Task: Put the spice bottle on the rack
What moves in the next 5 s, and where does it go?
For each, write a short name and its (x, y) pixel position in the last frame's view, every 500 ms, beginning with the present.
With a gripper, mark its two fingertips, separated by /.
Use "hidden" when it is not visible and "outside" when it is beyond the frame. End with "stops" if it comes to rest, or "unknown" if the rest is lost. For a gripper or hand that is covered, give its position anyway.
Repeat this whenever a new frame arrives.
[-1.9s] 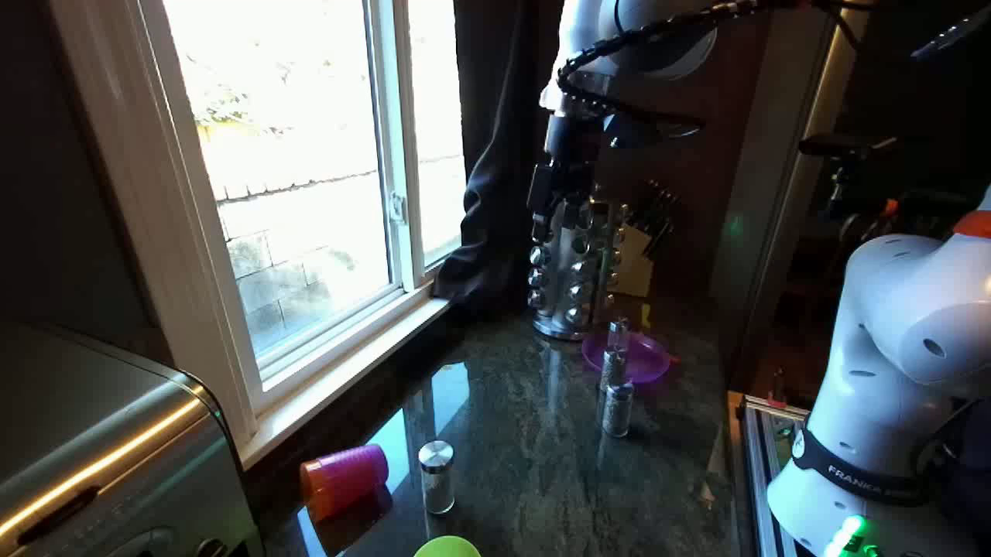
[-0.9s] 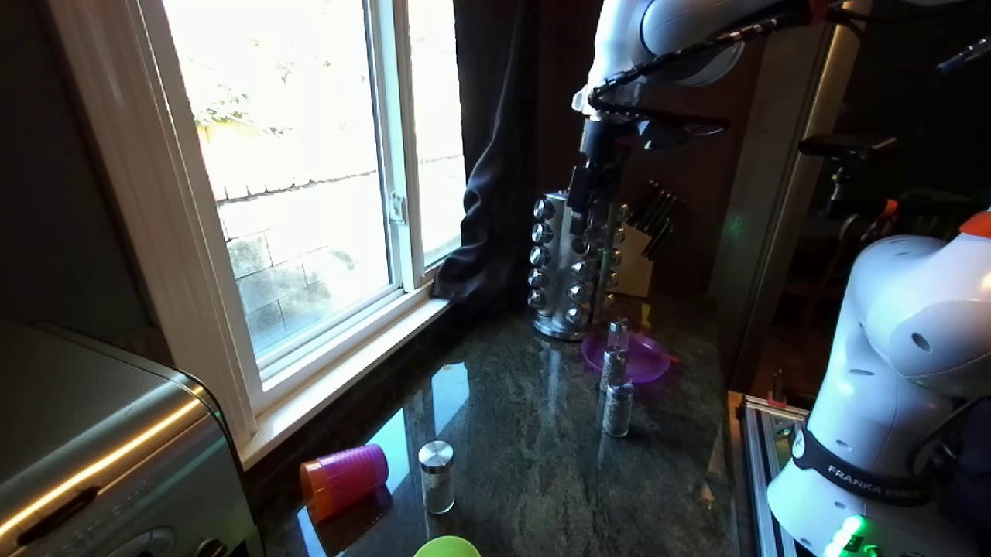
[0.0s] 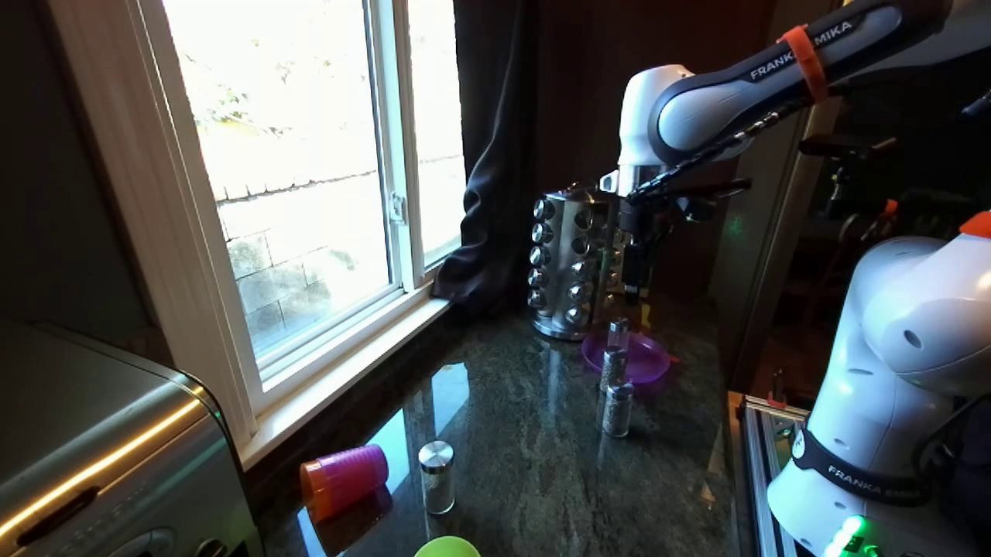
gripper: (641, 287)/(632, 305) (617, 269)/(604, 286) (629, 291)/(614, 307) (635, 316)/(624, 332) (631, 313)/(619, 330) (628, 316)/(616, 334) (632, 331)/(621, 350) (615, 337)/(606, 358) (613, 354)/(608, 369) (615, 359)/(610, 374) (615, 362)/(611, 374)

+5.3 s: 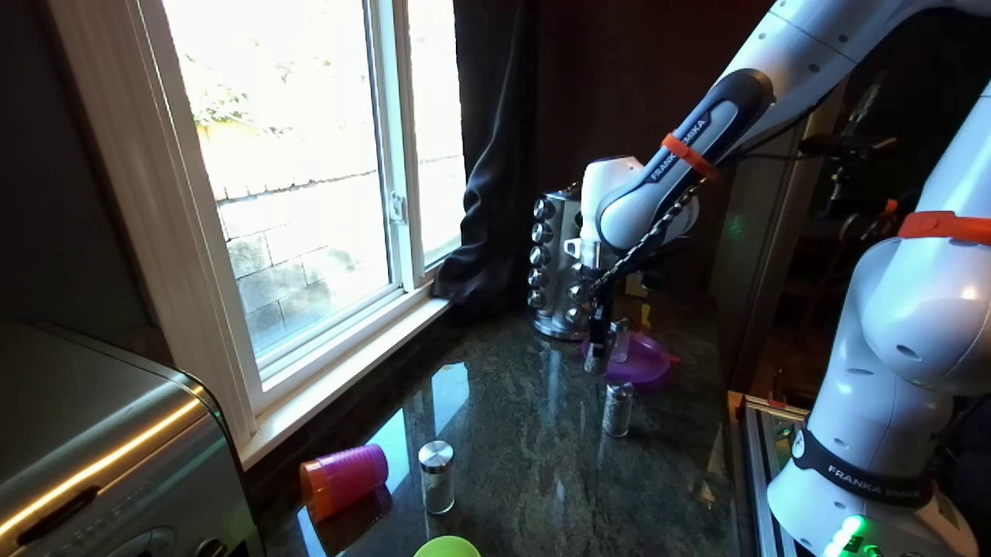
glass spice bottle with silver lid: (596, 353) (569, 302) (561, 277) (563, 270) (559, 248) (571, 236) (582, 227) (592, 225) (600, 224) (591, 235) (583, 246)
gripper: (601, 344)/(599, 356) (571, 289)/(566, 299) (576, 274)/(570, 284) (571, 263)/(564, 274) (570, 229)/(559, 240) (590, 221)/(577, 233) (593, 210)/(579, 222) (605, 201)/(593, 215) (612, 213)/(602, 228) (598, 224)/(592, 239) (590, 236)/(586, 252)

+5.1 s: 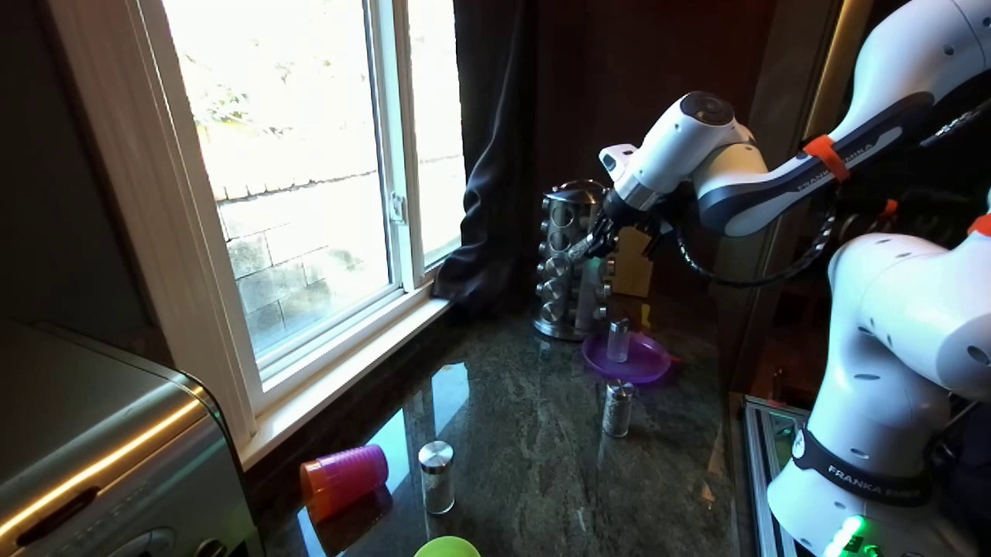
glass spice bottle with silver lid: (581, 249) (581, 249) (581, 248) (576, 243) (559, 224) hidden hidden hidden hidden hidden hidden
gripper: (589, 238)/(586, 254) (587, 240)/(584, 257) (591, 235)/(588, 253) (581, 234)/(578, 253) (564, 212)/(558, 234) (564, 227)/(560, 250) (572, 230)/(568, 253) (576, 233)/(572, 256) (571, 236)/(567, 258) (559, 235)/(554, 257) (559, 230)/(553, 251)

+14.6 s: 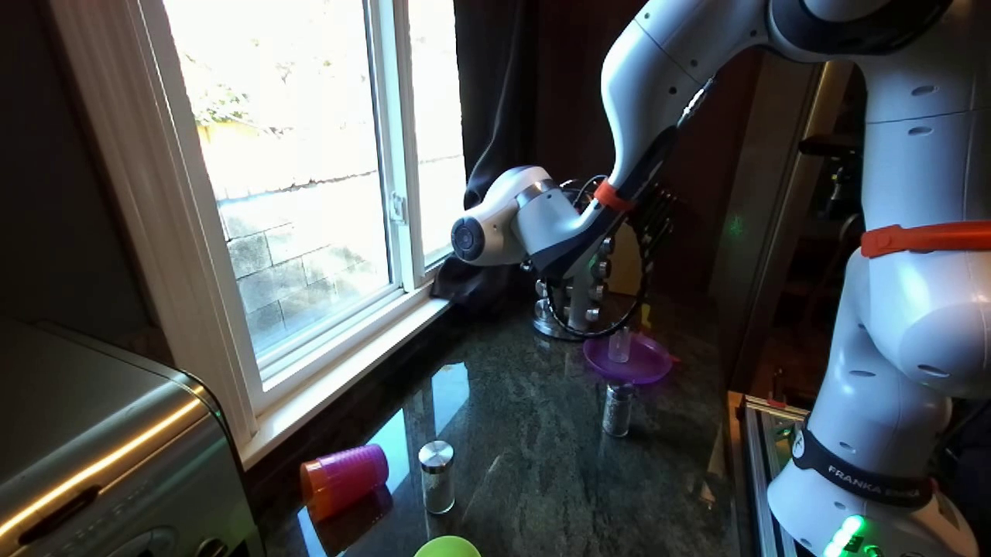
gripper: (559, 222)/(548, 254) (561, 219)/(549, 255) (558, 219)/(546, 255) (555, 219)/(544, 255) (544, 226)/(534, 263) (537, 221)/(528, 259) (532, 227)/(530, 247) (531, 244)/(531, 245) stops

